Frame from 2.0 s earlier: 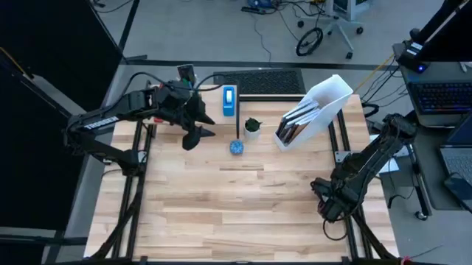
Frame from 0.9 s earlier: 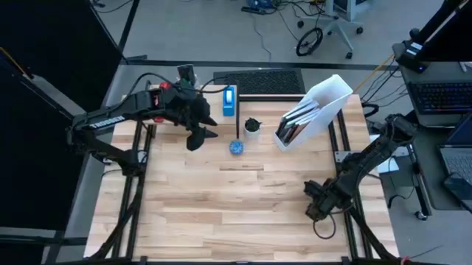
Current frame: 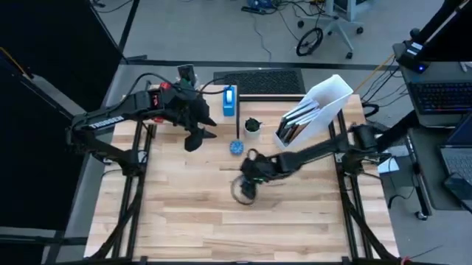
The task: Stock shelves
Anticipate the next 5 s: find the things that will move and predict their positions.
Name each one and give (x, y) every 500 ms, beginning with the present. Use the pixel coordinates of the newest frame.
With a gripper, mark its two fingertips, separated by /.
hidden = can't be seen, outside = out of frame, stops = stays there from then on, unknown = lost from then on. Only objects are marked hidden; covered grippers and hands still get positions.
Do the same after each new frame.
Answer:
left gripper: (217, 136)/(217, 125) (216, 137)/(217, 126) (216, 137)/(217, 126) (217, 137)/(217, 126) (216, 143)/(217, 132) (214, 151)/(217, 140) (213, 158)/(217, 148) (214, 171)/(219, 159) (215, 174)/(220, 163) (215, 174)/(220, 164) (204, 175)/(210, 164)
right gripper: (243, 175)/(248, 185) (228, 169)/(232, 180) (220, 162)/(224, 175) (224, 157)/(229, 171) (238, 155)/(242, 170) (254, 155)/(258, 171) (271, 155)/(274, 171) (279, 160)/(282, 176) (281, 163)/(284, 179) stops

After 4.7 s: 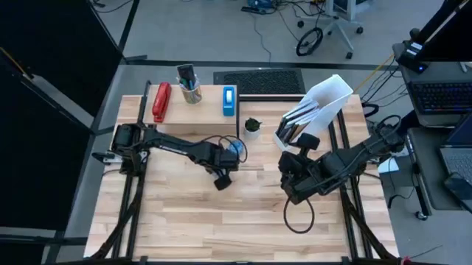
left gripper: (215, 174)/(220, 164) (198, 175)/(203, 165) (181, 175)/(186, 165) (164, 176)/(169, 166) (162, 172)/(167, 162) (165, 172)/(170, 162) (171, 176)/(177, 166) (171, 175)/(177, 165) (163, 170)/(169, 160) (159, 164)/(165, 154) (155, 156)/(162, 147)
right gripper: (282, 167)/(285, 183) (281, 167)/(284, 183) (281, 167)/(283, 183) (280, 166)/(282, 183) (276, 166)/(279, 182) (272, 166)/(277, 182) (271, 165)/(276, 181) (271, 163)/(276, 180) stops

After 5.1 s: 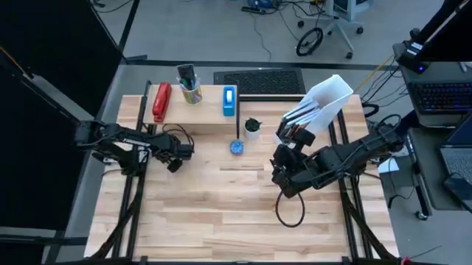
left gripper: (154, 155)/(161, 145) (154, 153)/(161, 140) (170, 148)/(176, 135) (176, 145)/(183, 133) (183, 141)/(190, 131) (187, 139)/(194, 130) (186, 140)/(194, 131) (186, 140)/(193, 131) (186, 140)/(193, 131) (186, 140)/(193, 131) (169, 147)/(175, 138)
right gripper: (271, 160)/(274, 177) (271, 160)/(274, 177) (267, 160)/(271, 175) (253, 154)/(258, 168) (240, 147)/(244, 160) (232, 144)/(236, 155) (232, 144)/(237, 154) (232, 144)/(238, 152) stops

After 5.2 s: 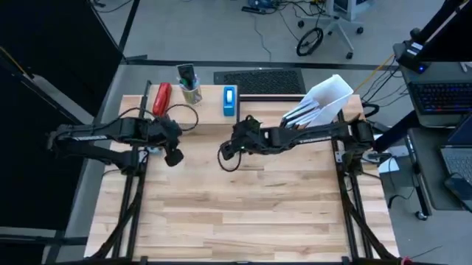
left gripper: (162, 149)/(167, 141) (158, 153)/(163, 146) (157, 152)/(162, 146) (174, 145)/(180, 139) (191, 138)/(198, 132) (206, 130)/(211, 125) (216, 123)/(218, 119) (220, 121)/(214, 112) stops
right gripper: (235, 140)/(240, 150) (235, 140)/(240, 150) (235, 141)/(241, 150) (250, 138)/(256, 146) (264, 135)/(271, 142) (275, 134)/(282, 140) (282, 133)/(289, 140) (281, 134)/(288, 139) (280, 133)/(289, 137) (282, 132)/(293, 135) (283, 129)/(293, 134)

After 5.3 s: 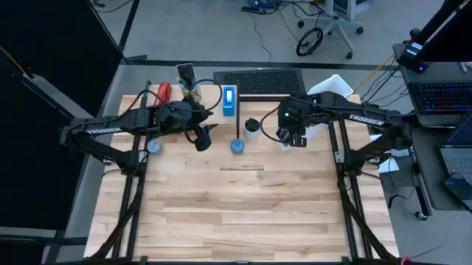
Yellowstone book: hidden hidden hidden hidden hidden hidden (273, 128) (292, 198) (308, 207) (324, 214) (322, 214)
right gripper: (284, 128)/(293, 133) (288, 129)/(295, 133) (291, 130)/(294, 133) (292, 127)/(294, 129) (289, 121)/(291, 124) (286, 116)/(287, 118) (285, 121)/(286, 124) (296, 185)/(297, 188) (303, 192)/(303, 195) (309, 196)/(309, 200) (301, 181)/(304, 185)

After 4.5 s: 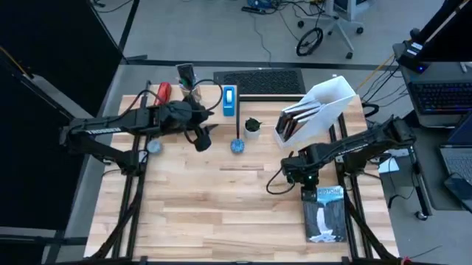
brown book: (296, 121) (296, 121) (296, 121) (296, 121) (296, 121) (296, 121) (296, 121) (296, 121) (296, 122) (294, 117) (287, 107)
right gripper: (310, 197)/(310, 200) (300, 180)/(304, 184) (292, 162)/(298, 166) (289, 139)/(296, 145) (286, 121)/(294, 128) (286, 122)/(294, 128) (287, 122)/(294, 128) (289, 123)/(293, 126) (290, 124)/(292, 126) (295, 115)/(297, 117) (301, 98)/(303, 101)

